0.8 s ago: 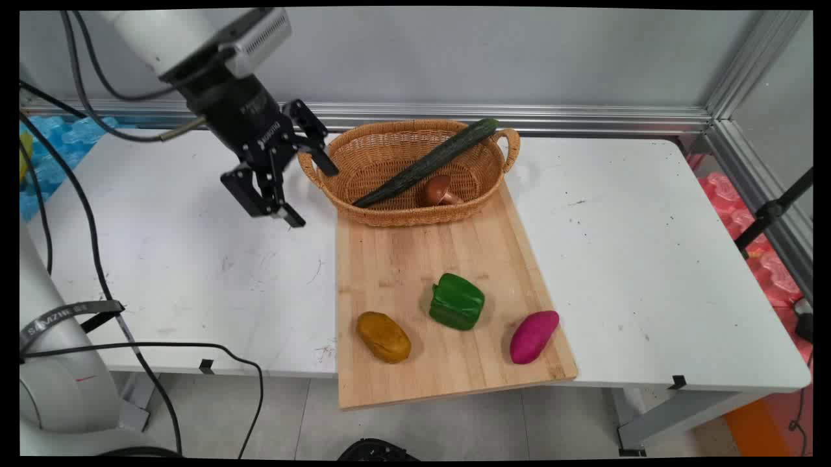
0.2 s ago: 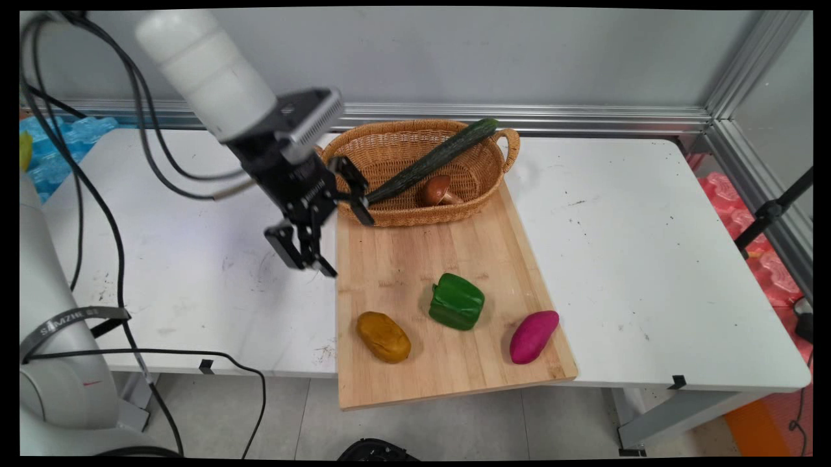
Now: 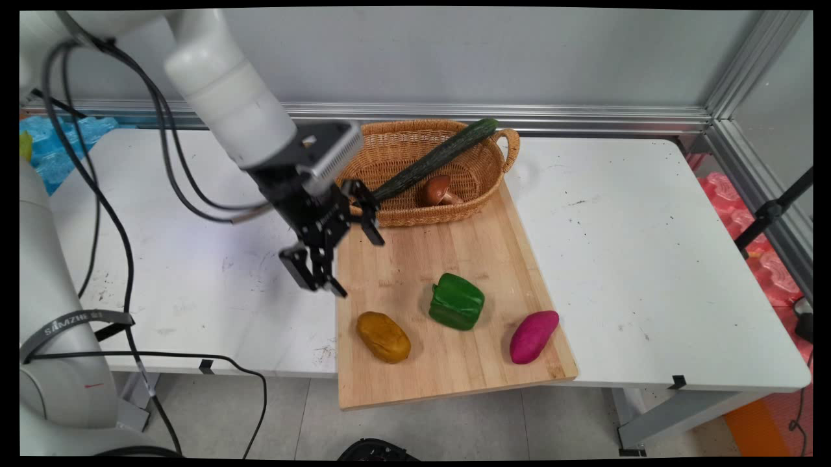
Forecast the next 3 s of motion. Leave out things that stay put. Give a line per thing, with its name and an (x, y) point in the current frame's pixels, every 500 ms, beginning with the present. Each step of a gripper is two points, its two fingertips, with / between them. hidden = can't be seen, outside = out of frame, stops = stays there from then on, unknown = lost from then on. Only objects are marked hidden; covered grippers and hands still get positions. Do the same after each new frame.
yellow-brown potato: (383, 336) (383, 336) (383, 336) (377, 326) (371, 301) (365, 234) (362, 184)
robot gripper: (343, 294)/(380, 243) (361, 336)/(397, 285) (369, 357)/(400, 311) (365, 345)/(389, 308) (361, 319)/(378, 287) (358, 251)/(366, 219) (360, 198)/(361, 169)

